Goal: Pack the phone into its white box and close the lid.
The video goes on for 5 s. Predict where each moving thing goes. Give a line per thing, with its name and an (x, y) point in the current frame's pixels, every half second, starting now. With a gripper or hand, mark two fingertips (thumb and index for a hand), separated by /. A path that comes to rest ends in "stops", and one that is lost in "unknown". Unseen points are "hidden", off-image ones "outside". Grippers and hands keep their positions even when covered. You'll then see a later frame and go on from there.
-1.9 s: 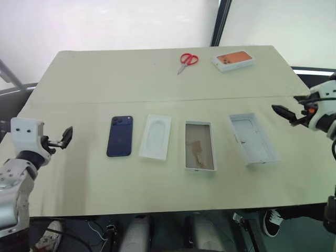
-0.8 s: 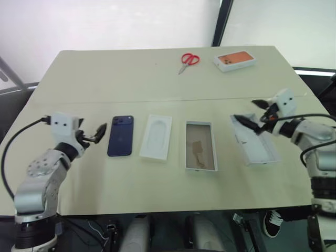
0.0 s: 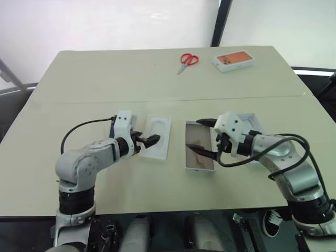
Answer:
white insert tray: (156, 137) (158, 137) (157, 134) (159, 130) (160, 119) (162, 119) (167, 129) (171, 135) (173, 136) (169, 133) (166, 132)
white box base with brown interior: (200, 146) (200, 146) (200, 146) (200, 146) (184, 143) (174, 139) stops
left gripper: (160, 137)/(143, 133) (153, 140)/(148, 141) (150, 134)/(148, 139) (150, 131)/(149, 133) (150, 121)/(149, 123) (152, 121)/(151, 123) (158, 130)/(156, 133) (163, 137)/(161, 139) (169, 134)/(165, 137) (163, 129)/(160, 132) (143, 125)/(139, 126)
right gripper: (186, 145)/(196, 121) (185, 147)/(195, 124) (184, 149)/(194, 125) (191, 171)/(194, 154) (175, 167)/(176, 160) (170, 161)/(172, 154) (184, 161)/(187, 145) (191, 160)/(196, 139) (192, 156)/(196, 138) (189, 144)/(191, 138) (184, 132)/(184, 131)

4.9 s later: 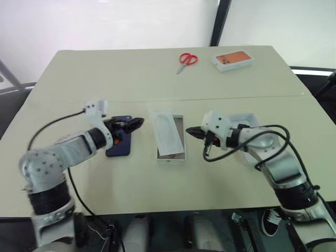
white insert tray: (166, 132) (166, 132) (166, 133) (165, 134) (168, 134) (173, 134) stops
left gripper: (144, 120)/(142, 123) (141, 146)/(128, 136) (139, 157)/(124, 141) (139, 158)/(125, 141) (140, 158)/(126, 141) (140, 158)/(126, 141) (140, 157)/(126, 141) (140, 155)/(125, 139) (122, 138)/(114, 135) (113, 132)/(110, 137) (120, 136)/(112, 140)
right gripper: (186, 131)/(186, 130) (175, 137)/(176, 136) (169, 139)/(169, 138) (164, 132)/(165, 130) (165, 124)/(167, 122) (174, 131)/(175, 129) (171, 141)/(172, 139) (169, 145)/(170, 143) (155, 136)/(156, 135) (136, 141)/(136, 140) (127, 145)/(128, 144)

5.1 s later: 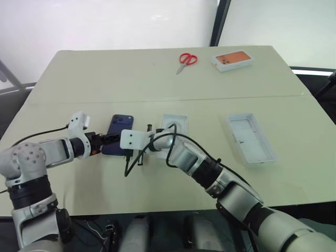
dark blue phone: (118, 135) (119, 134) (118, 130) (117, 132) (118, 132) (123, 126) (161, 122) (173, 131) (174, 135) stops
left gripper: (121, 136)/(113, 141) (120, 134)/(113, 139) (124, 136)/(118, 142) (123, 134)/(116, 139) (120, 135)/(116, 138) (120, 130)/(118, 133) (158, 127)/(156, 129) (173, 132)/(167, 136) (175, 131)/(165, 137) (161, 129)/(157, 133) (142, 136)/(140, 138)
right gripper: (127, 145)/(128, 144) (128, 145)/(129, 143) (128, 145)/(128, 144) (128, 146)/(128, 144) (130, 146)/(130, 145) (149, 140)/(149, 139) (185, 131)/(186, 130) (198, 129)/(200, 128) stops

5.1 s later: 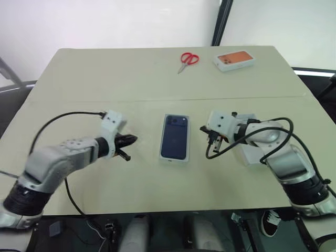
dark blue phone: (175, 137) (176, 138) (192, 141) (204, 147) stops
white insert tray: (175, 138) (176, 138) (192, 141) (204, 147) stops
white box base with brown interior: (175, 139) (176, 139) (192, 142) (204, 148) stops
white box lid with blue phone picture: (253, 139) (253, 139) (253, 139) (253, 139) (253, 139) (253, 139) (253, 139) (249, 137) (213, 122) (182, 133) (181, 138)
left gripper: (138, 138)/(136, 139) (161, 139)/(160, 141) (178, 145)/(177, 146) (190, 149)/(188, 150) (191, 151)/(190, 152) (188, 146)/(187, 148) (177, 147)/(176, 149) (173, 151)/(172, 153) (160, 143)/(159, 145) (158, 138)/(157, 139) (174, 134)/(173, 135)
right gripper: (200, 129)/(201, 128) (193, 141)/(194, 139) (205, 143)/(206, 142) (219, 149)/(219, 147) (220, 148)/(223, 145) (218, 143)/(230, 134) (228, 142)/(235, 142) (232, 138)/(234, 140) (207, 122)/(209, 123) (177, 128)/(179, 130) (186, 125)/(188, 127)

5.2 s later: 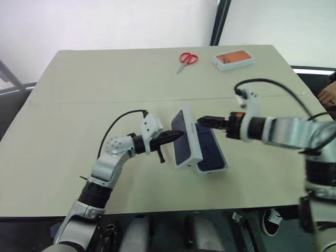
white box lid with blue phone picture: (186, 138) (194, 140) (197, 142) (199, 142) (206, 144) (208, 145) (208, 145) (210, 145) (211, 146) stops
left gripper: (184, 132)/(183, 134) (170, 132)/(169, 133) (165, 133)/(164, 135) (181, 141)/(180, 143) (188, 145)/(187, 147) (191, 145)/(190, 147) (191, 145)/(190, 147) (192, 146)/(191, 147) (193, 146)/(192, 148) (191, 135)/(190, 136) (193, 127)/(192, 129)
right gripper: (197, 120)/(200, 123) (213, 120)/(215, 120) (218, 127)/(219, 126) (216, 134)/(217, 132) (219, 137)/(220, 135) (222, 141)/(223, 139) (222, 143)/(223, 142) (220, 144)/(221, 143) (221, 146)/(223, 145) (227, 144)/(228, 142) (226, 148)/(227, 147)
human hand: (319, 96)/(320, 101) (319, 91)/(321, 96) (324, 88)/(326, 92) (328, 82)/(330, 85) (327, 79)/(331, 82) (329, 79)/(331, 83) (330, 79)/(332, 83) (330, 80)/(332, 84) (330, 80)/(332, 84) (332, 81)/(333, 85) (333, 81)/(334, 85)

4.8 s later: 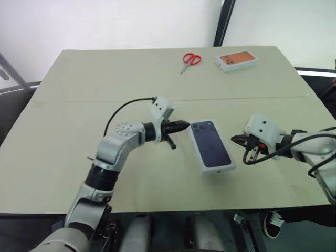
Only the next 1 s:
left gripper: (190, 123)/(188, 125) (198, 133)/(197, 134) (172, 112)/(171, 113)
right gripper: (231, 139)/(232, 138) (218, 162)/(219, 160) (218, 120)/(219, 119)

